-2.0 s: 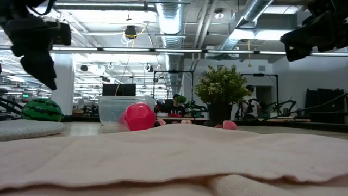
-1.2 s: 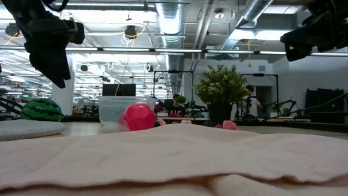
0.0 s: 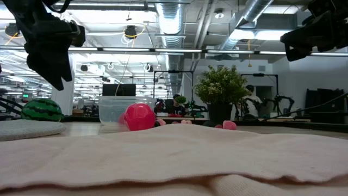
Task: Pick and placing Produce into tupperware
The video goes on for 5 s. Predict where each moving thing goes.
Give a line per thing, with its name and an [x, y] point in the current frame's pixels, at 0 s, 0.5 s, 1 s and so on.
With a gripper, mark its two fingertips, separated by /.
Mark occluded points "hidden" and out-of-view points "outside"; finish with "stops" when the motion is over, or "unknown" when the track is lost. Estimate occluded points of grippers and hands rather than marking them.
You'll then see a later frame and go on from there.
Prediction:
green striped toy watermelon: [42, 112] [42, 112] [42, 112] [42, 112] [42, 112] [43, 112] [58, 102] [94, 79] [122, 78] [128, 88] hidden
robot's left gripper: [63, 89]/[69, 81] [62, 89]/[69, 82] [50, 92]/[56, 84] [46, 105]/[51, 102] [45, 113]/[50, 113] [42, 117]/[47, 118] [51, 112]/[56, 112] [93, 77]/[104, 75] [117, 82]/[130, 78] [124, 92]/[139, 87] [121, 93]/[139, 87]

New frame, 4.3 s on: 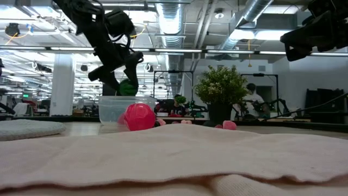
green striped toy watermelon: [128, 88] hidden hidden hidden hidden hidden hidden hidden hidden [142, 114] [142, 114]
large round red toy fruit: [140, 117] [140, 117] [140, 117] [140, 117] [140, 117] [140, 117] [138, 117] [137, 117] [135, 111] [130, 90] [123, 76]
robot's left gripper: [123, 92]/[137, 88] [123, 92]/[139, 87] [125, 90]/[143, 83] [122, 93]/[149, 81] [125, 100]/[159, 92] [121, 115]/[159, 108] [121, 115]/[155, 109] [121, 122]/[155, 116] [123, 123]/[147, 120] [117, 91]/[138, 89] [114, 78]/[131, 78]
robot's right gripper: [284, 38]/[280, 40] [284, 38]/[280, 40] [284, 38]/[280, 40] [284, 38]/[280, 41] [284, 38]/[280, 41] [284, 38]/[280, 41] [284, 38]/[280, 41] [284, 38]/[280, 40] [285, 42]/[281, 44] [285, 44]/[282, 46] [286, 46]/[282, 48]

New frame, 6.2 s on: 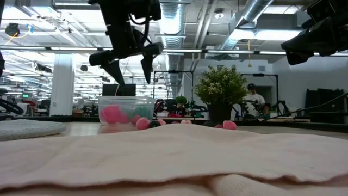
small round pink toy fruit: [143, 124] [143, 124] [142, 123] [140, 119] [132, 100] [128, 91] [126, 115] [125, 119] stops
robot's left gripper: [125, 86]/[148, 83] [127, 107]/[153, 106] [132, 125]/[156, 124] [136, 124]/[143, 124] [130, 93]/[136, 93] [125, 87]/[130, 88] [126, 91]/[141, 91] [134, 89]/[152, 87] [144, 112]/[159, 111] [144, 125]/[160, 125] [147, 125]/[153, 125]
robot's right gripper: [286, 46]/[282, 48] [286, 48]/[283, 50] [287, 55]/[284, 57] [288, 58]/[284, 59] [288, 58]/[285, 60] stops

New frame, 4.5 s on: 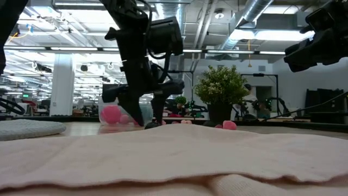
tiny dark toy berry: hidden hidden hidden hidden hidden hidden hidden hidden hidden [130, 89] [131, 101]
robot's left gripper: [144, 125]/[160, 125] [147, 125]/[153, 125] [149, 126]/[152, 126] [149, 126]/[149, 126] [149, 120]/[149, 120] [146, 122]/[161, 122] [147, 126]/[159, 126] [148, 129]/[154, 129] [147, 117]/[150, 117] [130, 90]/[131, 90] [130, 90]/[134, 90]

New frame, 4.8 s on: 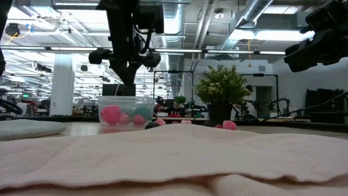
tiny dark toy berry: [129, 88] [132, 121] stops
pink toy strawberry: [160, 124] [160, 124] [160, 124] [160, 124] [159, 124] [157, 117] [143, 87] [130, 82] [130, 100] [130, 114] [130, 115]
robot's left gripper: [129, 86]/[130, 86] [133, 90]/[141, 91] [151, 103]/[162, 102] [153, 116]/[167, 116] [153, 126]/[163, 127] [157, 122]/[161, 122] [140, 80]/[144, 80] [124, 84]/[128, 84] [126, 94]/[139, 92] [148, 91]/[161, 88] [173, 101]/[176, 106]

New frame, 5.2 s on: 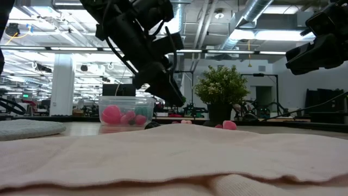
tiny red toy raspberry: [175, 124] [175, 124] [175, 124] hidden [160, 124] [160, 124] [160, 124] hidden [157, 108] [142, 81] [141, 88]
robot's left gripper: [183, 99]/[181, 104] [186, 115]/[183, 121] [188, 119]/[184, 124] [187, 125]/[185, 128] [190, 119]/[190, 119] [170, 120]/[175, 120] [158, 125]/[167, 126] [157, 126]/[163, 126] [161, 106]/[163, 106] [139, 79]/[142, 79] [142, 86]/[149, 85]

